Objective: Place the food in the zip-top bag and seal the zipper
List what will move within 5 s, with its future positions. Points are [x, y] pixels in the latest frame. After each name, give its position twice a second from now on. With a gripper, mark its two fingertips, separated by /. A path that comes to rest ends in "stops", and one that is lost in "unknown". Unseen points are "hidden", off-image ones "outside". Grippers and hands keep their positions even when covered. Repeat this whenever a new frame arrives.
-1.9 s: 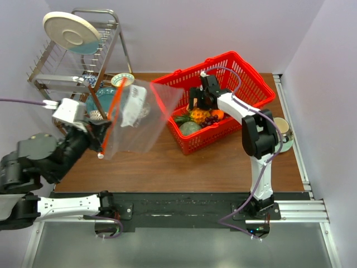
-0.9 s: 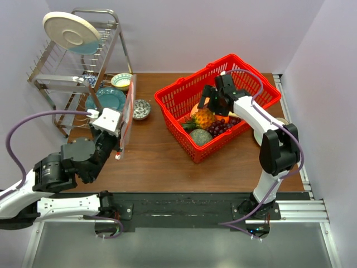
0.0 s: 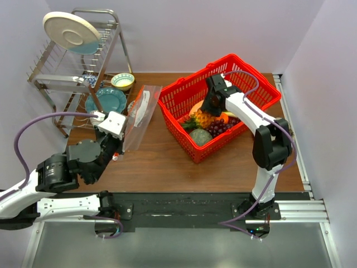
clear zip-top bag: [139, 118] [139, 120] [140, 121] [140, 121] [141, 122] [156, 151] [155, 157] [154, 155] [153, 154] [151, 153] [151, 152]
toy pineapple: [199, 119] [197, 119] [196, 121] [196, 122] [201, 109] [212, 99] [207, 101] [195, 103] [186, 109] [182, 115] [184, 116]
robot's left gripper: [126, 124]/[126, 124] [128, 125]/[128, 125] [128, 126]/[128, 126] [129, 126]/[129, 126] [130, 128]/[130, 128] [151, 149]/[151, 149] [151, 152]/[151, 152] [149, 152]/[149, 152] [147, 150]/[147, 150] [144, 149]/[144, 149] [144, 149]/[144, 149]
robot's right gripper: [204, 111]/[211, 114] [193, 104]/[210, 110] [192, 113]/[209, 118] [194, 112]/[206, 116] [203, 98]/[215, 103] [218, 86]/[230, 92] [216, 89]/[226, 95] [203, 90]/[207, 96] [190, 103]/[195, 110] [184, 111]/[197, 115] [193, 102]/[208, 103]

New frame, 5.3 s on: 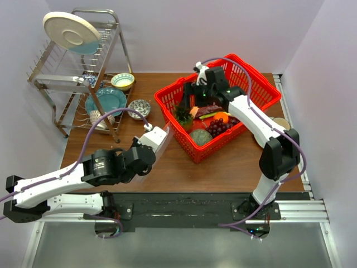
clear zip-top bag: [151, 153] [152, 154] [152, 154] [152, 154] [155, 154] [158, 155] [156, 156] [152, 155] [148, 151] [145, 145] [150, 143]
toy pineapple: [184, 117] [184, 117] [184, 117] [184, 114] [197, 96] [196, 98] [183, 112] [182, 117] [196, 114] [196, 118] [196, 119]
robot's left gripper: [147, 149]/[147, 149] [148, 149]/[148, 149] [148, 149]/[148, 149] [148, 149]/[148, 149] [157, 153]/[157, 153] [167, 157]/[167, 157] [156, 150]/[156, 150] [149, 149]/[149, 149] [145, 149]/[145, 149] [143, 143]/[143, 143] [148, 142]/[148, 142]
robot's right gripper: [181, 105]/[196, 103] [177, 115]/[193, 111] [175, 114]/[189, 109] [183, 103]/[184, 103] [205, 85]/[205, 85] [209, 88]/[210, 88] [204, 104]/[204, 104] [191, 112]/[191, 112] [213, 99]/[214, 99] [190, 111]/[193, 110] [154, 135]/[154, 135]

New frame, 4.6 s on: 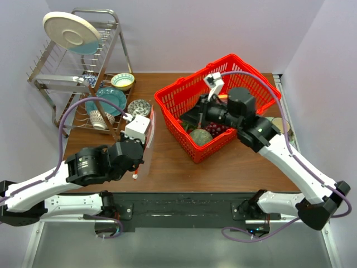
clear zip-top bag: [144, 143] [151, 142] [152, 143] [149, 145] [142, 152] [142, 153] [139, 155] [136, 152] [143, 155] [148, 156] [152, 156]
robot's left gripper: [144, 142]/[144, 142] [148, 141]/[148, 141] [150, 142]/[150, 142] [149, 142]/[149, 142] [148, 140]/[148, 140] [144, 142]/[144, 142] [132, 139]/[132, 139] [123, 139]/[123, 139] [137, 145]/[137, 145] [142, 144]/[142, 144] [143, 145]/[143, 145]
robot's right gripper: [180, 117]/[180, 117] [152, 137]/[152, 137] [151, 134]/[151, 134] [157, 133]/[157, 133] [149, 152]/[149, 152] [141, 148]/[159, 148] [145, 146]/[164, 147] [145, 144]/[164, 146] [145, 146]/[165, 144] [151, 137]/[171, 134] [172, 113]/[191, 112]

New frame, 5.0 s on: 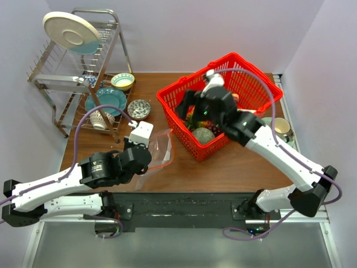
clear zip-top bag: [153, 156] [153, 156] [154, 156] [156, 157] [156, 157] [156, 157] [156, 158] [154, 155] [148, 149] [142, 142] [137, 141]
toy pineapple: [198, 118] [198, 118] [198, 118] [198, 118] [198, 118] [201, 104] [195, 99] [177, 121] [167, 131] [158, 141] [152, 144]
robot's left gripper: [143, 145]/[143, 145] [143, 145]/[143, 145] [145, 145]/[145, 145] [146, 145]/[146, 145] [146, 145]/[146, 145] [146, 146]/[146, 146] [147, 146]/[147, 146] [148, 146]/[148, 146] [146, 145]/[146, 145] [153, 145]/[153, 145] [153, 146]/[153, 146]
robot's right gripper: [176, 109]/[195, 109] [183, 107]/[201, 102] [181, 117]/[199, 122] [178, 115]/[193, 127] [180, 120]/[188, 128] [194, 112]/[195, 113] [194, 110]/[194, 110] [192, 156]/[192, 156] [181, 175]/[181, 175] [163, 157]/[163, 157] [154, 161]/[155, 161]

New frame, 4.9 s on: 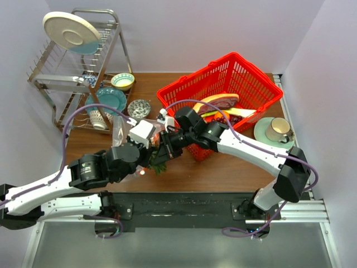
clear zip-top bag: [137, 142] [137, 139] [143, 125] [145, 148] [164, 164] [160, 172] [151, 161] [160, 157] [148, 151] [146, 154] [147, 156]
toy pineapple: [152, 145] [150, 139] [153, 126] [151, 141] [166, 157] [158, 167] [155, 155] [158, 155] [148, 151] [143, 156] [139, 155]
robot's left gripper: [154, 146]/[154, 146] [154, 148]/[154, 148] [162, 154]/[162, 154] [165, 149]/[165, 149] [160, 150]/[160, 150] [157, 149]/[157, 149] [153, 144]/[153, 144] [149, 144]/[149, 144] [136, 137]/[136, 137] [133, 147]/[133, 147] [130, 147]/[130, 147]
robot's right gripper: [155, 162]/[155, 162] [154, 156]/[154, 156] [158, 145]/[159, 144] [154, 145]/[161, 144] [165, 138]/[175, 135] [176, 144]/[185, 141] [172, 154]/[180, 151] [175, 148]/[175, 148] [168, 133]/[168, 133] [160, 134]/[160, 134] [156, 139]/[159, 137]

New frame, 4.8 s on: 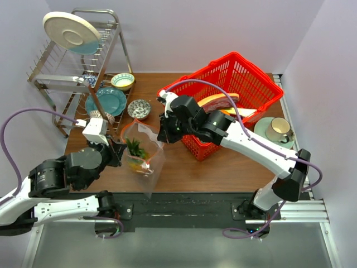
clear zip-top bag: [144, 156] [150, 155] [156, 154] stops
toy pineapple: [136, 155] [144, 155] [152, 155] stops
bunch of purple grapes: [219, 125] [219, 125] [219, 125] [219, 125] [219, 125] [219, 125] [220, 125] [217, 115] [209, 107] [191, 118] [176, 137]
robot's left gripper: [126, 144]/[126, 144] [142, 150]/[142, 150] [146, 149]/[146, 149] stops
robot's right gripper: [159, 137]/[159, 137] [155, 139]/[165, 134] [200, 100]/[212, 99] [205, 110]/[224, 108] [206, 116]/[226, 114] [217, 115]/[236, 113] [220, 122]/[235, 121] [226, 105]/[227, 105] [208, 91]/[208, 91] [173, 101]/[174, 101] [161, 124]/[161, 124]

